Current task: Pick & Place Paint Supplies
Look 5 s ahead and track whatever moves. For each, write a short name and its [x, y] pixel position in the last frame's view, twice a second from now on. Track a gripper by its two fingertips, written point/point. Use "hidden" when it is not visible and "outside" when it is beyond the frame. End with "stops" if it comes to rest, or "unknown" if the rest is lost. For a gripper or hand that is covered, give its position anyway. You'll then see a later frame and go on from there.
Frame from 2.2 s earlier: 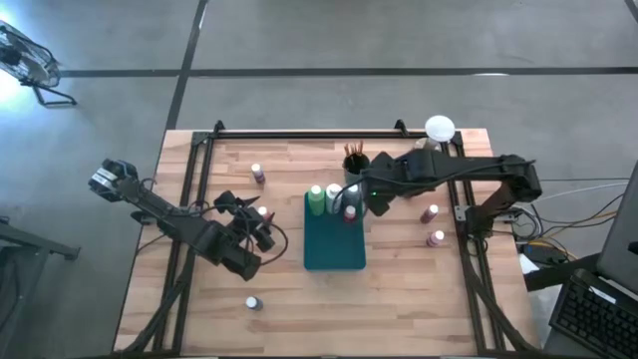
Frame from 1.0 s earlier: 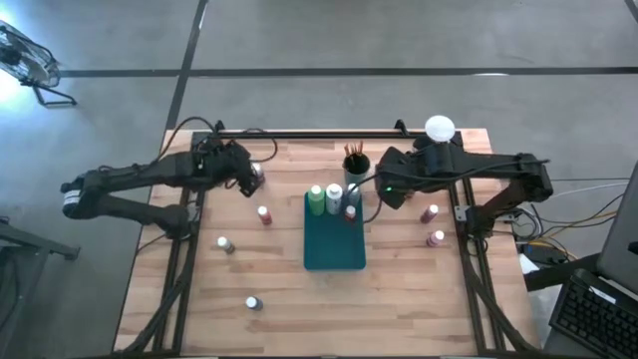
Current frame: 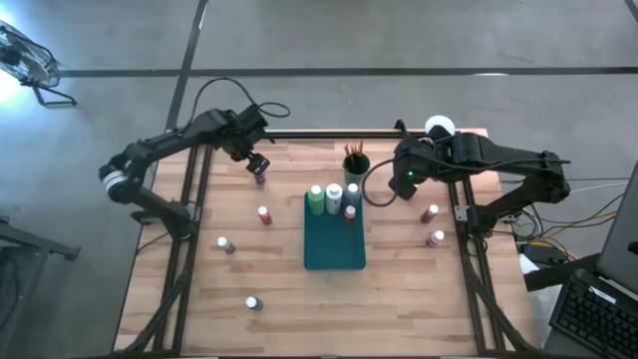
robot's left gripper: [242, 156]/[255, 167] [247, 160]/[260, 171] [247, 161]/[260, 172] [248, 162]/[261, 173] [250, 165]/[262, 175] [251, 166]/[262, 175] [251, 164]/[260, 172] [252, 167]/[257, 172] [249, 158]/[254, 163] [263, 157]/[269, 163] [286, 202]/[291, 208]
robot's right gripper: [403, 162]/[409, 155] [402, 162]/[409, 154] [403, 161]/[408, 155] [404, 159]/[407, 157] [404, 159]/[407, 157] [403, 161]/[408, 155] [403, 160]/[406, 155] [403, 159]/[405, 157] [402, 160]/[406, 155] [402, 160]/[406, 155] [409, 147]/[411, 143]

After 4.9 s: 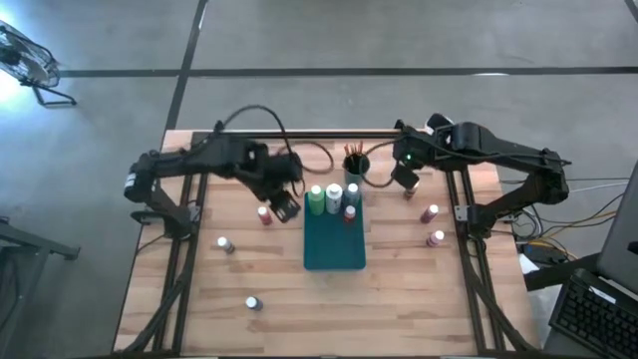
robot's left gripper: [280, 196]/[285, 202] [307, 203]/[314, 208] [316, 210]/[323, 214] [324, 208]/[331, 211] [325, 204]/[332, 208] [326, 207]/[333, 210] stops
robot's right gripper: [407, 150]/[409, 147] [411, 144]/[416, 138] stops

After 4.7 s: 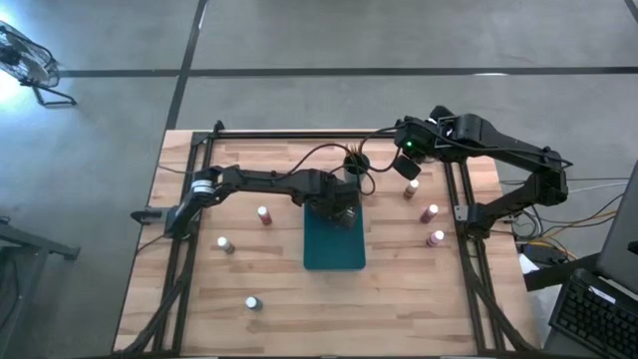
robot's left gripper: [325, 211]/[334, 216] [326, 210]/[335, 215] [313, 214]/[322, 220] [282, 187]/[289, 195] [267, 182]/[273, 192] [258, 185]/[263, 195] [251, 198]/[255, 208] [247, 194]/[253, 209] [253, 194]/[264, 208] [252, 201]/[264, 211] [256, 204]/[269, 214]

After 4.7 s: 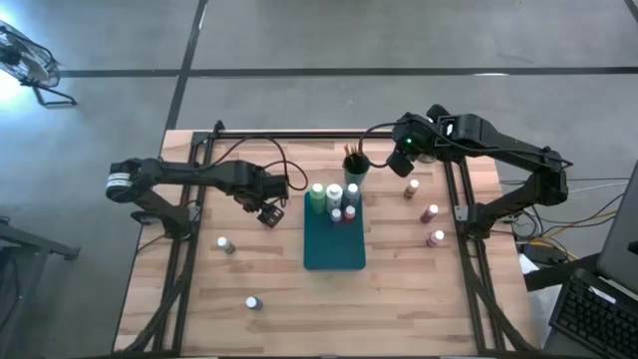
small red paint bottle: [264, 215] hidden hidden hidden hidden hidden hidden hidden [314, 227] [317, 224] [320, 220]
robot's left gripper: [252, 203]/[265, 214] [257, 205]/[269, 216] [257, 206]/[268, 217] [257, 207]/[267, 217] [258, 208]/[268, 218] [260, 209]/[266, 216] [260, 211]/[265, 216] [286, 206]/[293, 210] [304, 216]/[310, 220] [310, 213]/[316, 217] [312, 211]/[319, 215]

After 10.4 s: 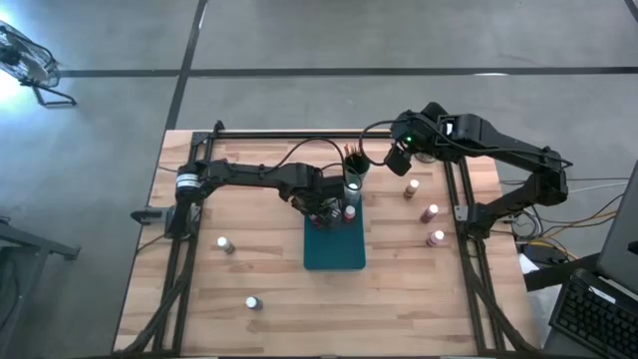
robot's left gripper: [308, 212]/[320, 220] [309, 212]/[320, 220] [308, 217]/[320, 225] [311, 215]/[323, 223] [297, 214]/[308, 223] [282, 201]/[291, 215] [274, 200]/[282, 216] [251, 218]/[261, 233] [225, 226]/[237, 238] [219, 234]/[230, 245] [217, 236]/[228, 247]

